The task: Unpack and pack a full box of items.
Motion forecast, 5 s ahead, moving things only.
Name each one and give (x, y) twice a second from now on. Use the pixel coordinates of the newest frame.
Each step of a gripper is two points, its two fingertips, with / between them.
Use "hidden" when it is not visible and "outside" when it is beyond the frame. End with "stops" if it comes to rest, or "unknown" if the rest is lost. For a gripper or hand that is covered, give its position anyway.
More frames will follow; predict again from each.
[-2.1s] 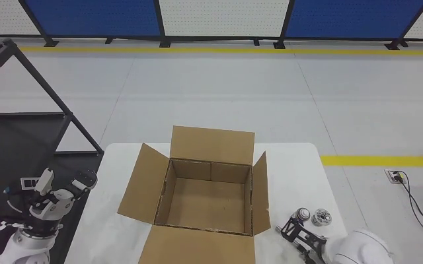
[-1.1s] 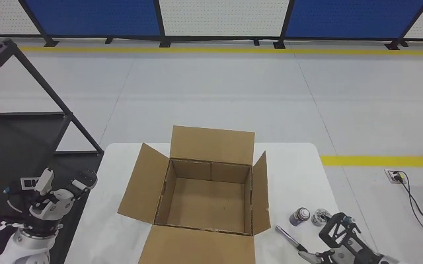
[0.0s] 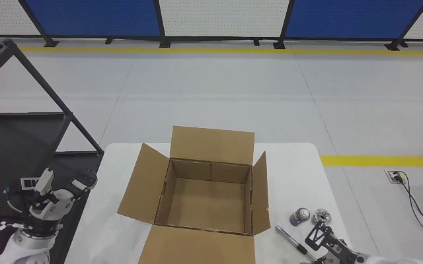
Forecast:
steel shaft with black band: (302, 249) (302, 249) (302, 249) (303, 249) (310, 248) (332, 248) (356, 233) (349, 228) (313, 216) (267, 197) (258, 198)
robot's right gripper: outside/(324, 233) outside/(311, 230) (296, 255)/(305, 237) (296, 256)/(303, 241) (300, 245)/(300, 244) (328, 248)/(329, 247) (348, 228)/(349, 226) (348, 228)/(348, 226) (307, 217)/(308, 215) (265, 199)/(266, 197) (260, 200)/(261, 198)

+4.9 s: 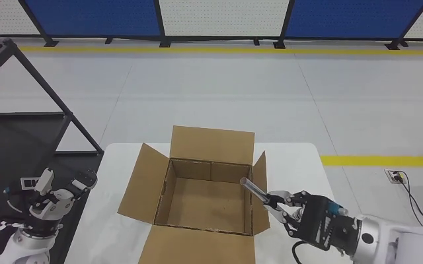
steel shaft with black band: (265, 199) (228, 194) (200, 177) (195, 180) (192, 187) (193, 189) (201, 195) (208, 202) (211, 204) stops
robot's right gripper: (263, 201)/(264, 199) (219, 199)/(219, 197) (197, 181)/(198, 180) (194, 182)/(195, 180) (194, 185)/(194, 183) (198, 188)/(198, 187) (205, 198)/(205, 197) (206, 206)/(206, 195) (199, 195)/(201, 183) (189, 185)/(192, 167) (211, 193)/(238, 147)

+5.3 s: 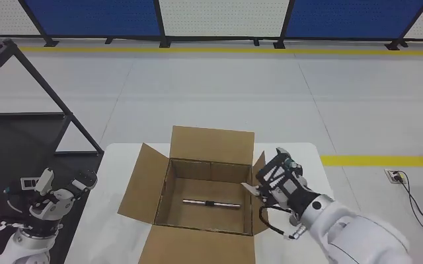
robot's right gripper: (240, 187)/(280, 149) (281, 189)/(328, 169) (288, 187)/(333, 171) (315, 200)/(356, 194) (320, 207)/(360, 201) (320, 207)/(360, 201) (320, 207)/(360, 201) (320, 207)/(360, 201) (320, 207)/(360, 201) (320, 204)/(358, 195) (317, 226)/(353, 207)

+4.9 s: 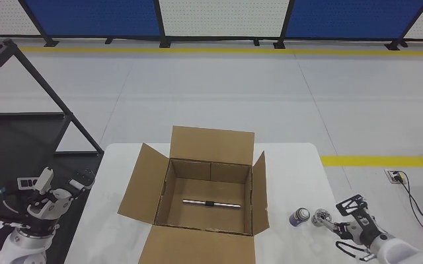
silver cylindrical metal part: (321, 218) (321, 218) (321, 217) (352, 194) (362, 181) (339, 177) (258, 174) (227, 177) (207, 181) (199, 183) (196, 186)
robot's right gripper: (321, 223)/(358, 205) (311, 229)/(342, 210) (314, 223)/(328, 214) (343, 202)/(359, 196) (348, 184)/(367, 172) (336, 189)/(354, 175) (251, 189)/(261, 166) (213, 187)/(221, 166) (205, 191)/(211, 171) (194, 196)/(199, 180) (190, 195)/(198, 181)

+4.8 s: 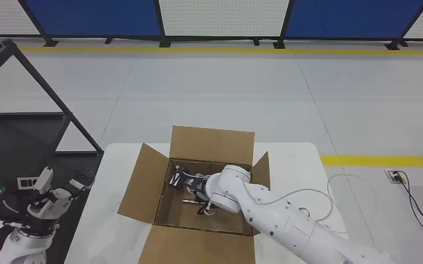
small blue spray can: (299, 216) (299, 216) (299, 216) (299, 216) (299, 216) hidden (299, 216) (299, 216) (299, 216) (303, 212) (306, 203)
robot's right gripper: (192, 195)/(199, 180) (190, 194)/(198, 180) (190, 194)/(197, 179) (188, 198)/(202, 173) (184, 196)/(203, 162) (221, 190)/(260, 155) (287, 198)/(335, 175) (306, 215)/(354, 197) (292, 223)/(327, 207) (288, 221)/(315, 209) (307, 199)/(317, 195)

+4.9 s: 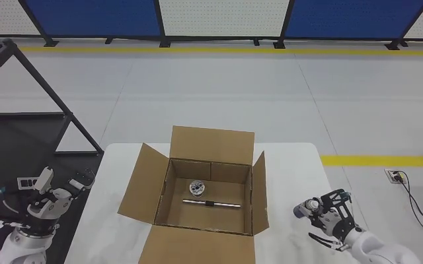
small blue spray can: (307, 208) (303, 184) (221, 195) (219, 186) (218, 183) (217, 184) (214, 184) stops
robot's right gripper: (301, 206)/(309, 202) (294, 188)/(306, 175) (210, 201)/(219, 184) (209, 181)/(218, 171) (212, 183)/(221, 175) (210, 186)/(218, 178) (203, 181)/(211, 173) (206, 184)/(214, 177) (204, 187)/(217, 176) (199, 192)/(224, 170) (195, 204)/(230, 169)

